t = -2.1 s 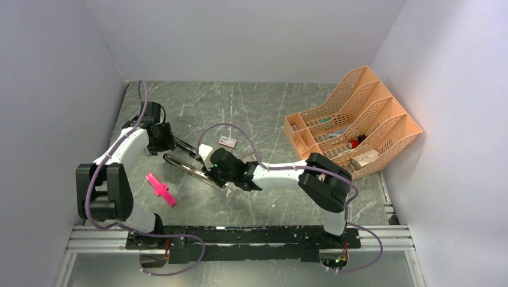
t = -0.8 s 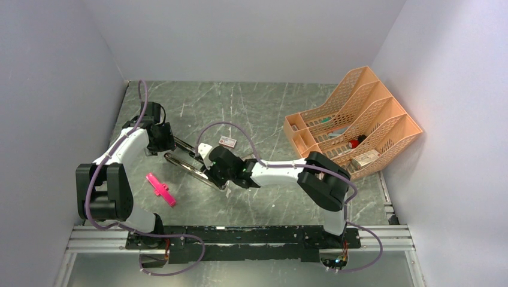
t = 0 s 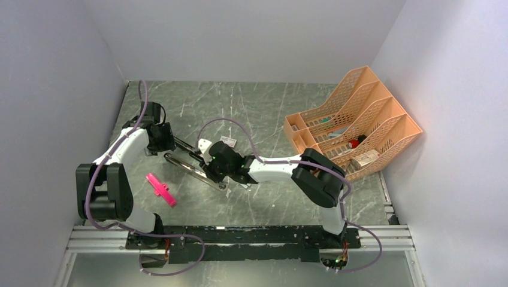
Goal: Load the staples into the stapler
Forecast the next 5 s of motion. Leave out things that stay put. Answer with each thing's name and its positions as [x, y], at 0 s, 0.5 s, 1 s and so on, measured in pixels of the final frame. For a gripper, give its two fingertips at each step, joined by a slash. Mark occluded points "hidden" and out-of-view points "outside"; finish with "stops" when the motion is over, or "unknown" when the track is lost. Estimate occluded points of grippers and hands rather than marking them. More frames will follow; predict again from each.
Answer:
silver staple strip: [245, 186] [245, 186] [245, 186] [245, 186] [245, 186] hidden hidden hidden hidden hidden [211, 198]
robot's right gripper: [207, 175]/[209, 172] [209, 176]/[212, 173] [215, 177]/[218, 173] [241, 178]/[245, 174] [250, 184]/[255, 180] [246, 187]/[251, 183] [243, 185]/[248, 180] [246, 186]/[251, 182] [250, 184]/[252, 182] [226, 187]/[227, 185] [213, 200]/[214, 197]

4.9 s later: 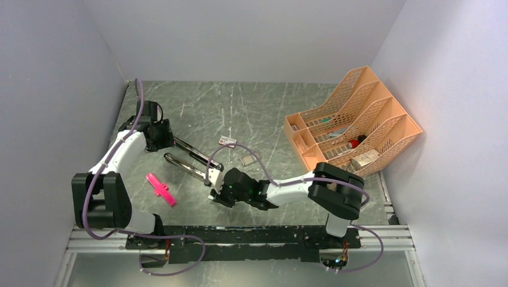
robot's right gripper: [214, 199]/[215, 197] [212, 202]/[213, 198] [212, 204]/[214, 199] [211, 202]/[212, 199] [213, 190]/[214, 188] [207, 152]/[209, 150] [206, 154]/[207, 152] [207, 155]/[209, 153] stops

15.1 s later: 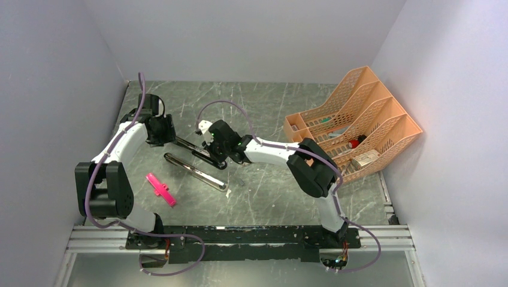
robot's right gripper: [212, 156]/[214, 154] [213, 157]/[215, 155] [213, 159]/[216, 154] [216, 159]/[219, 154] [212, 152]/[216, 147] [210, 155]/[213, 151] [211, 154]/[212, 152] [210, 153]/[211, 152] [210, 157]/[211, 155] [227, 194]/[227, 193] [233, 208]/[233, 207]

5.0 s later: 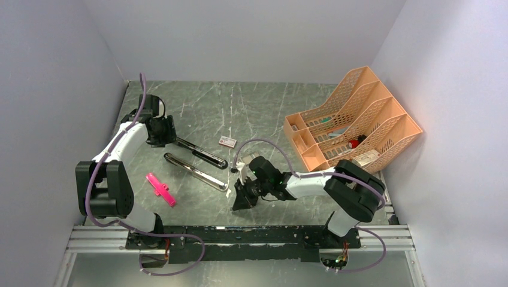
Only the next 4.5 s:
robot's right gripper: [233, 208]/[233, 207] [233, 209]/[233, 207] [232, 209]/[234, 206] [232, 208]/[234, 205] [233, 206]/[235, 203] [235, 195]/[238, 189] [235, 208]/[237, 201] [236, 209]/[239, 201] [232, 208]/[234, 200] [235, 212]/[237, 205]

